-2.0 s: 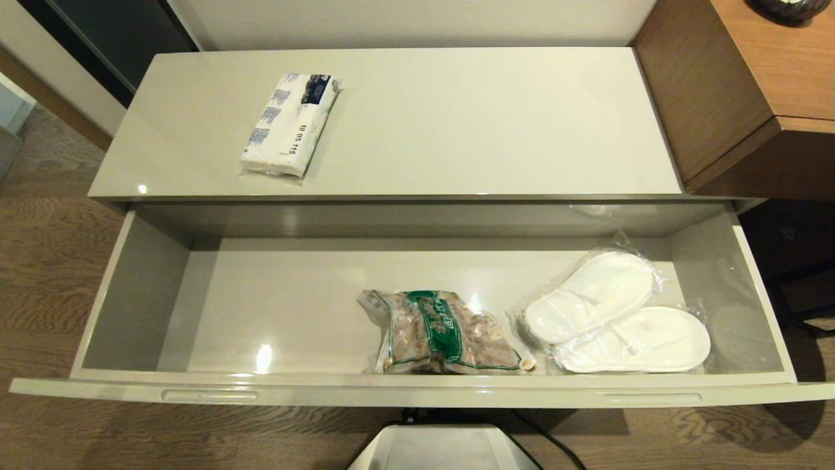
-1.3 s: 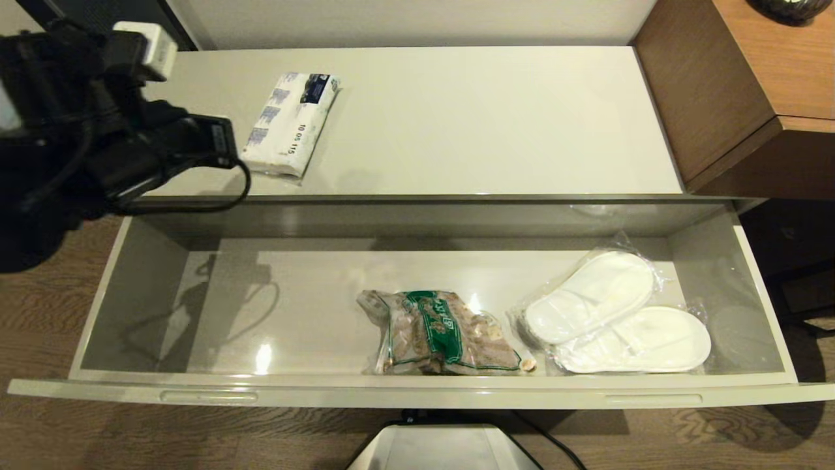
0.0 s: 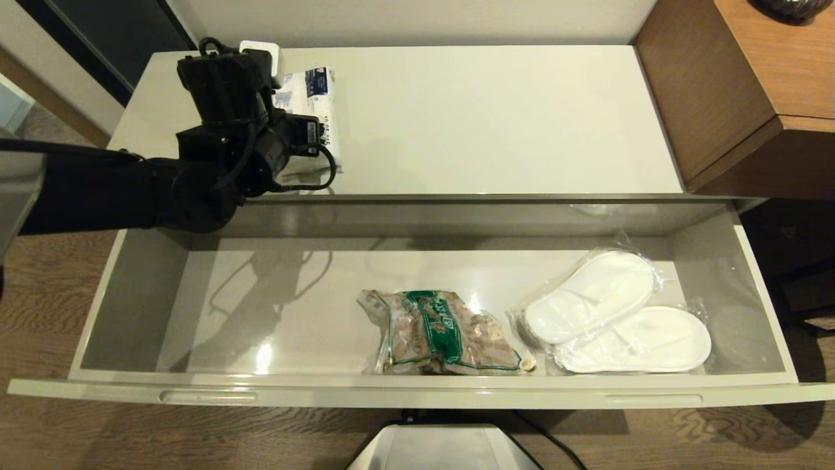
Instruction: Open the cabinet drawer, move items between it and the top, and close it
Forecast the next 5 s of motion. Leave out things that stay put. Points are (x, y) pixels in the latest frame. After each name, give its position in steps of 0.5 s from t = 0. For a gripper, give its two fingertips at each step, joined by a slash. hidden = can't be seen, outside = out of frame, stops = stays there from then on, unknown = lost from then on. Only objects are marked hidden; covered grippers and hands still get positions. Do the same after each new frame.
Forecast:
white tissue pack: (300, 120) (301, 122) (301, 125) (301, 129) (298, 127) (279, 126) (247, 134) (228, 185) (209, 237) (197, 272) (197, 272)
robot's left gripper: (263, 118)/(322, 124) (265, 138)/(324, 146) (267, 167)/(323, 159) (279, 194)/(329, 176) (284, 186)/(322, 171) (286, 179)/(311, 169) (242, 154)/(257, 148) (138, 268)/(160, 264) (138, 334)/(160, 332) (188, 294)/(206, 291) (185, 311)/(202, 307)

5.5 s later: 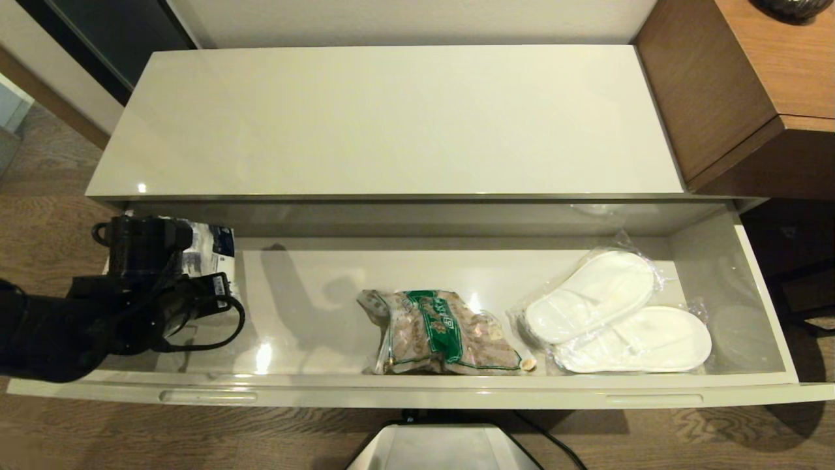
white tissue pack: (197, 273) (213, 302) (224, 315) (241, 309) (241, 309) (241, 309) (241, 309) (241, 309) (244, 299) (250, 272) (253, 256)
glossy cabinet drawer: (431, 311) (431, 311) (431, 311) (431, 311) (431, 311) (431, 311) (431, 311) (431, 311) (431, 300) (431, 273) (431, 251)
robot's left gripper: (194, 298)/(210, 294) (205, 324)/(221, 320) (202, 331)/(229, 325) (183, 316)/(238, 304) (165, 288)/(234, 272) (173, 259)/(210, 253) (126, 330)/(130, 330) outside (215, 467)/(218, 467) (268, 391)/(270, 391) (256, 298)/(258, 297)

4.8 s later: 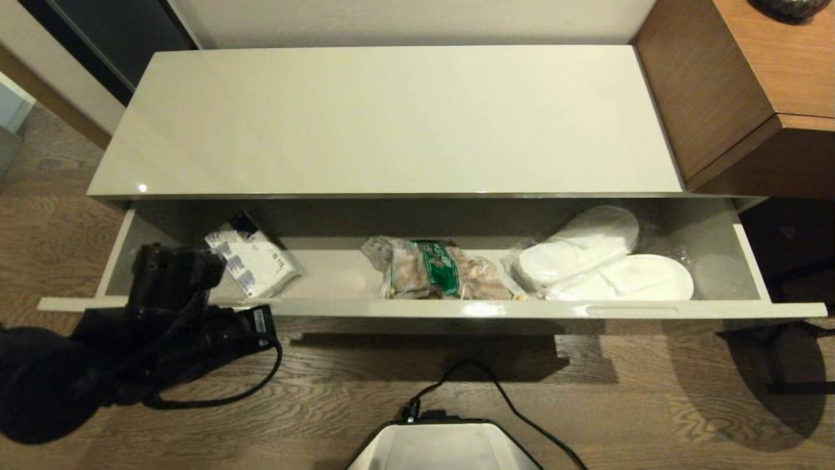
glossy cabinet drawer: (431, 257) (431, 242) (431, 227) (431, 213) stops
robot's left gripper: (263, 327)/(266, 327) (245, 275)/(248, 274) (247, 280)/(249, 279) (227, 267)/(230, 266) (105, 296)/(110, 296) outside outside outside outside outside outside

